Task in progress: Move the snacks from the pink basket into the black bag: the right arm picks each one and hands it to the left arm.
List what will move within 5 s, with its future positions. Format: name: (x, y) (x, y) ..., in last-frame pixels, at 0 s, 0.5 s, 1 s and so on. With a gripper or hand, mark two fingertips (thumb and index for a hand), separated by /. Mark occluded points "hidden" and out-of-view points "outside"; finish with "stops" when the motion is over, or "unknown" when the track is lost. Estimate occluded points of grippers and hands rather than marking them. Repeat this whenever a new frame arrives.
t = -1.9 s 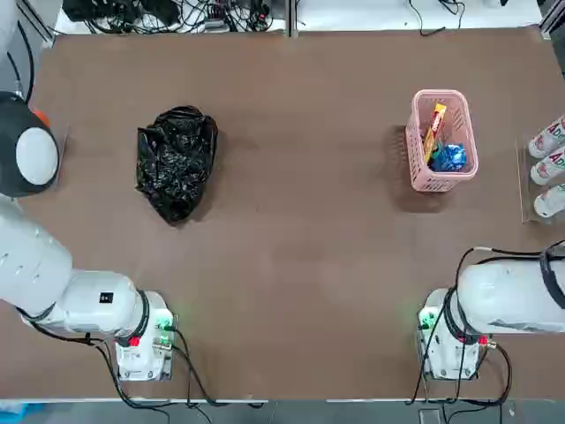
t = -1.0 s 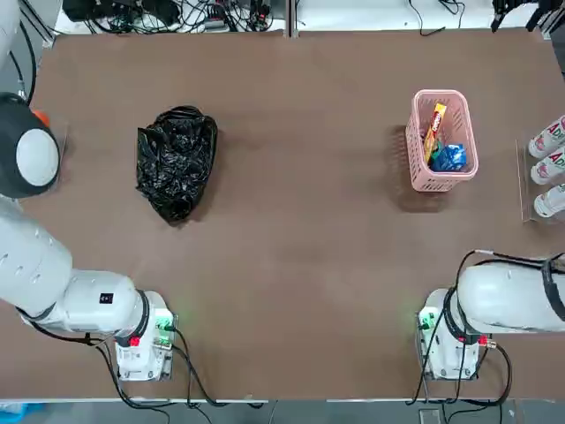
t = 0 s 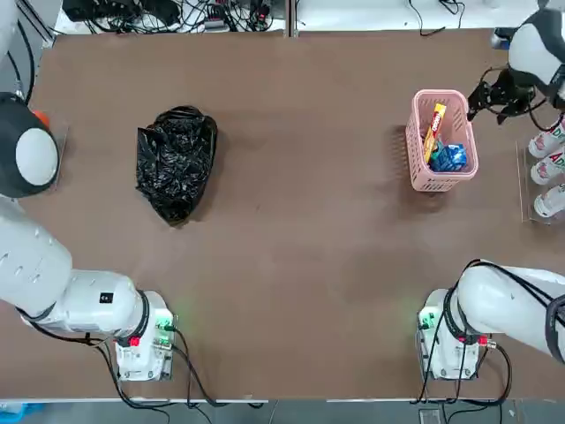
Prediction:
right gripper: (470, 120)/(500, 124) (458, 131)/(486, 134) (449, 137)/(476, 139) (448, 140)/(473, 140) (448, 146)/(474, 147) (446, 147)/(471, 150) (445, 149)/(470, 153) (444, 150)/(469, 155) (443, 149)/(467, 155) (442, 147)/(467, 151) (442, 145)/(467, 148)

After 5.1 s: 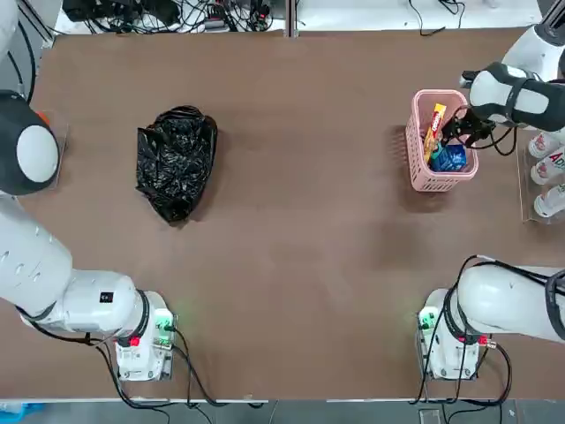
blue Oreo box: (448, 160) (448, 160) (448, 160) (448, 160) (448, 160) (448, 161) (448, 161) (448, 162) (449, 161) (451, 159) (456, 149)
right gripper: (442, 145)/(467, 148) (441, 149)/(466, 151) (441, 152)/(464, 155) (439, 155)/(462, 158) (439, 156)/(461, 159) (440, 157)/(459, 160) (441, 159)/(457, 161) (443, 160)/(454, 161) (444, 156)/(456, 158) (448, 148)/(460, 151) (458, 132)/(471, 133)

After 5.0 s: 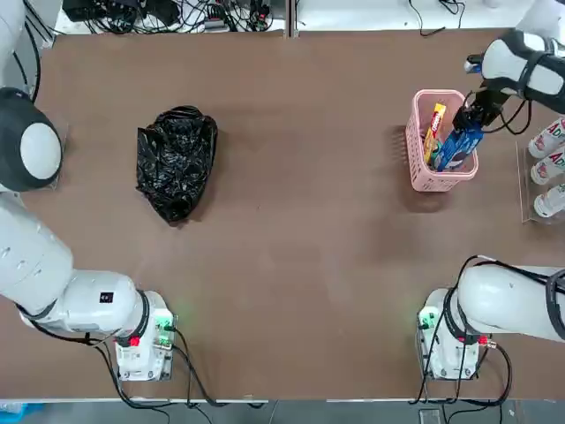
blue Oreo box: (456, 149) (463, 136) (442, 125) (422, 114) (392, 101) (354, 86) (320, 72) (294, 59) (281, 54) (276, 58) (273, 64)
left gripper: outside outside outside (151, 46)/(164, 24) (173, 55)/(185, 32) (209, 69)/(221, 45) (236, 72)/(244, 48) (238, 60)/(245, 35) (235, 52)/(242, 26) (243, 58)/(251, 33) (252, 65)/(260, 42)
right gripper: (458, 132)/(471, 133) (468, 113)/(481, 115) (451, 99)/(463, 107) (435, 86)/(446, 99) (406, 73)/(416, 92) (368, 61)/(378, 84) (334, 49)/(342, 75) (309, 38)/(316, 65) (296, 34)/(303, 61) (290, 39)/(297, 64) (286, 43)/(294, 68)

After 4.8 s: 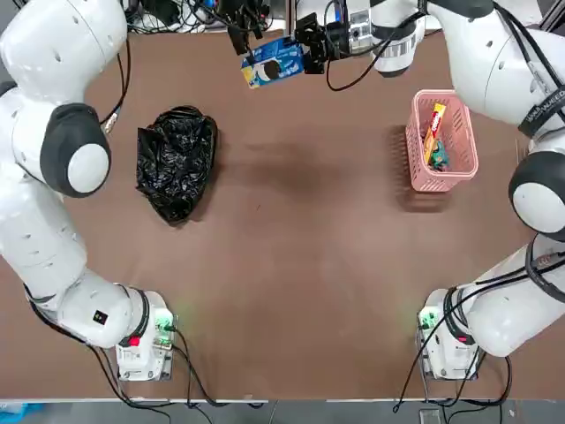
blue Oreo box: (274, 63) (273, 66) (272, 69) (266, 74) (236, 85) (207, 96) (179, 121) (176, 140) (181, 146) stops
left gripper: (252, 63)/(260, 38) (253, 69)/(260, 48) (253, 75)/(260, 58) (248, 82)/(254, 67) (220, 89)/(225, 76) (191, 97)/(196, 86) (165, 120)/(171, 109) (164, 139)/(170, 126) (161, 129)/(171, 114) (145, 97)/(163, 80) (131, 68)/(155, 47)
right gripper: (287, 42)/(294, 67) (285, 44)/(294, 69) (284, 46)/(294, 71) (284, 47)/(295, 72) (290, 46)/(302, 72) (297, 45)/(309, 71) (328, 55)/(343, 75) (376, 75)/(395, 85) (405, 87)/(426, 92) (415, 90)/(439, 100) (423, 92)/(447, 110)

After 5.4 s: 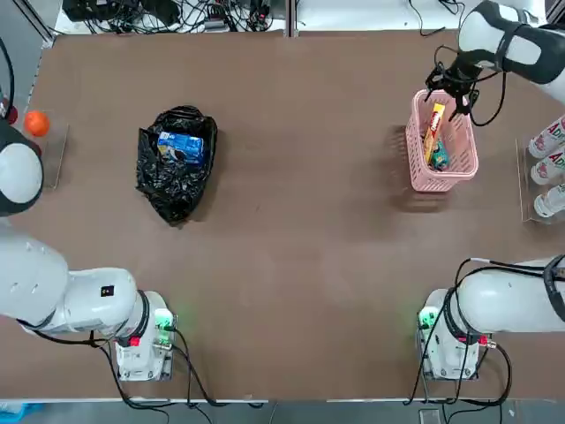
right gripper: (426, 101)/(449, 121) (424, 108)/(446, 130) (427, 113)/(450, 135) (432, 114)/(455, 135) (432, 113)/(455, 134) (433, 111)/(456, 133) (440, 109)/(461, 131) (432, 111)/(453, 133) (427, 112)/(447, 133) (424, 113)/(443, 134) (422, 115)/(441, 136)
human hand: outside outside outside (460, 403)/(434, 372) outside outside outside (381, 377)/(367, 363) outside outside outside

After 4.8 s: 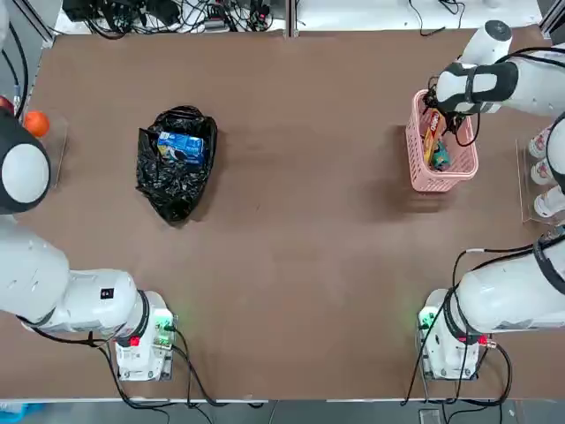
yellow and red wafer pack: (432, 134) (432, 135) (432, 135) (432, 135) (432, 135) (432, 135) (434, 136) (439, 139) (445, 135) (452, 120) (435, 107)
right gripper: (423, 114)/(442, 136) (421, 117)/(440, 137) (420, 118)/(439, 138) (422, 121)/(439, 138) (425, 125)/(437, 136) (427, 127)/(437, 135) (430, 128)/(439, 134) (437, 128)/(446, 132) (444, 121)/(454, 126) (454, 101)/(463, 106) (441, 84)/(450, 96)

